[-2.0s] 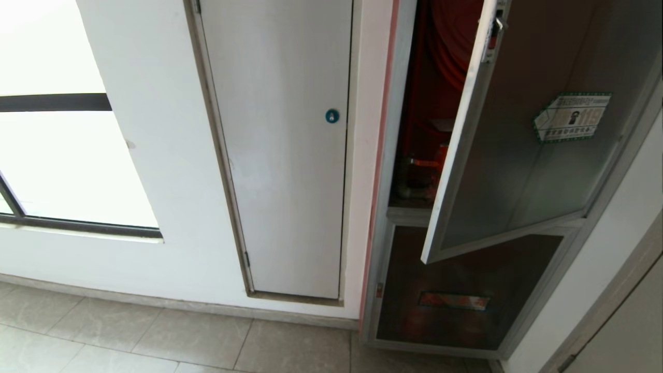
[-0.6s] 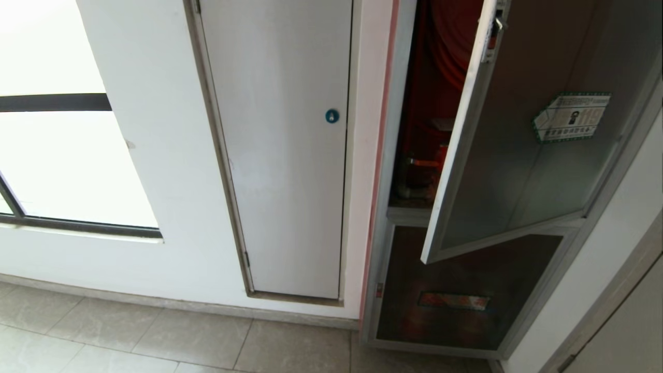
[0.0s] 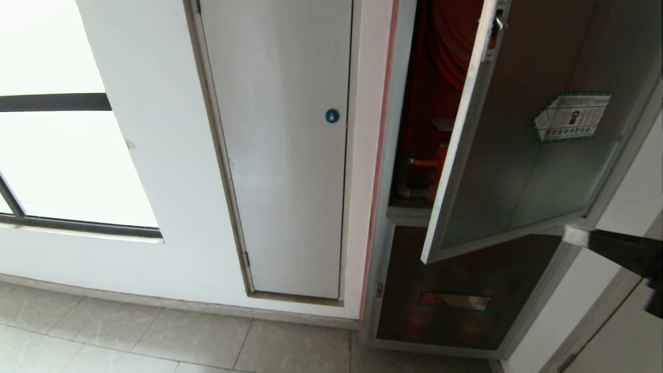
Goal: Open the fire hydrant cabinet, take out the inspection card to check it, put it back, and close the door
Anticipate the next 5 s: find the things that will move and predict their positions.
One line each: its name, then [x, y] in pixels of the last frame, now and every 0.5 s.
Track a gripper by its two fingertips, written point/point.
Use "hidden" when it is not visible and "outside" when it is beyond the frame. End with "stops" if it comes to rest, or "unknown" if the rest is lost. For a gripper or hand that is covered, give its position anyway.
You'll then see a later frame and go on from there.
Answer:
frosted glass cabinet door: [549, 106] [549, 106] [549, 106] [549, 106] [550, 106] [552, 106] [555, 107] [563, 109] [572, 113] [591, 121] [602, 130]
black robot gripper: [566, 230]/[564, 239] [517, 199]/[529, 207] [469, 168]/[494, 174] [431, 140]/[467, 145] [438, 129]/[472, 134] [447, 125]/[474, 129] [458, 121]/[479, 125] [473, 117]/[493, 121] [490, 117]/[510, 122] [525, 111]/[550, 118] [556, 105]/[583, 114]

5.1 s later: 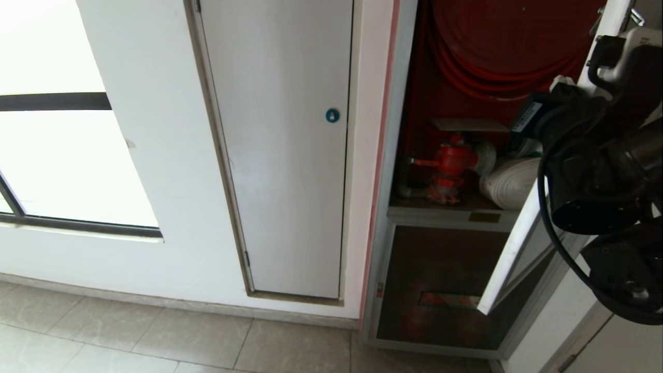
frosted glass cabinet door: [603, 131] [611, 146] [614, 162] [616, 180] [617, 204] [618, 219] [621, 225] [626, 227] [629, 225] [630, 218] [631, 210]
black robot gripper: [559, 105]/[587, 113] [599, 100]/[627, 109] [622, 100]/[647, 109] [639, 104]/[661, 113] [650, 113]/[662, 123] outside outside outside outside outside outside

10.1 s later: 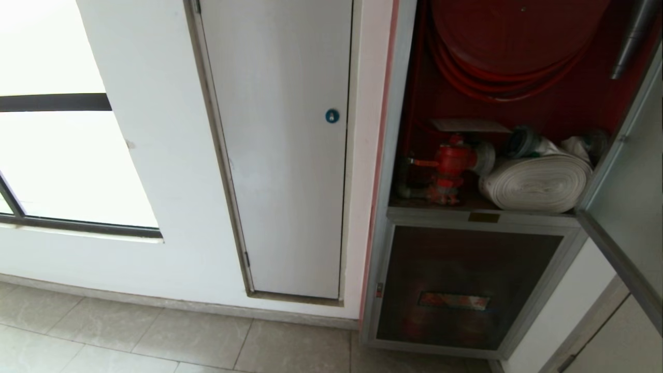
frosted glass cabinet door: [632, 202] [632, 202] [637, 208] [647, 229] [655, 252] hidden hidden hidden hidden hidden hidden
inspection card in plastic sleeve: [471, 125] [471, 125] [479, 130] [495, 138] [521, 150] [552, 165] [575, 177] [590, 184] stops

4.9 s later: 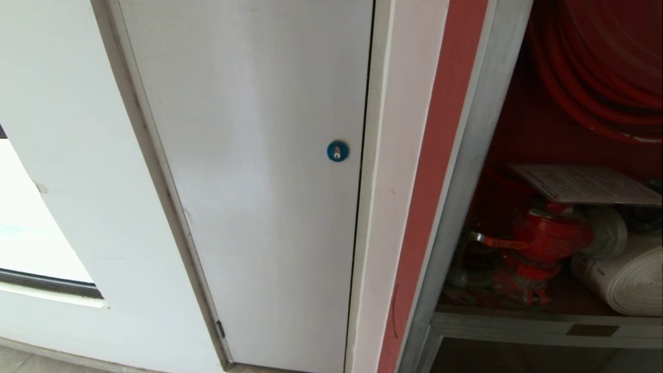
inspection card in plastic sleeve: [590, 184] [590, 184] [590, 184] [590, 184] [590, 184] [590, 184] [590, 184] [590, 184] [590, 184] [596, 188] [609, 195]

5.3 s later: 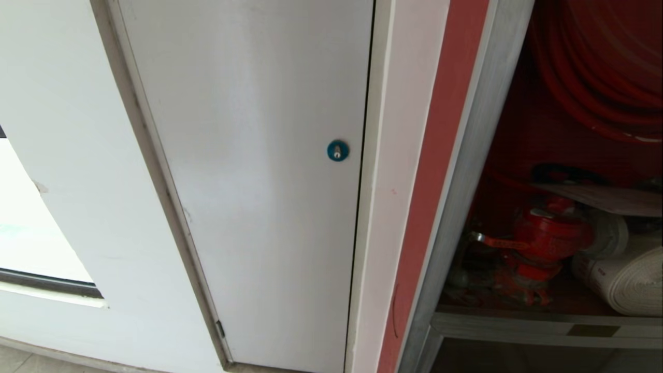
inspection card in plastic sleeve: [617, 200] [624, 269] [611, 334] [592, 295] [571, 267] [556, 259] [550, 268] [553, 266] [547, 249] [538, 229] [528, 209]
black robot gripper: outside outside outside [616, 351]/[621, 358] [597, 339]/[601, 346] [578, 331]/[582, 339] [571, 338]/[575, 345] [568, 335]/[572, 343] [561, 325]/[565, 332] [552, 313]/[557, 321] [544, 301]/[548, 309]

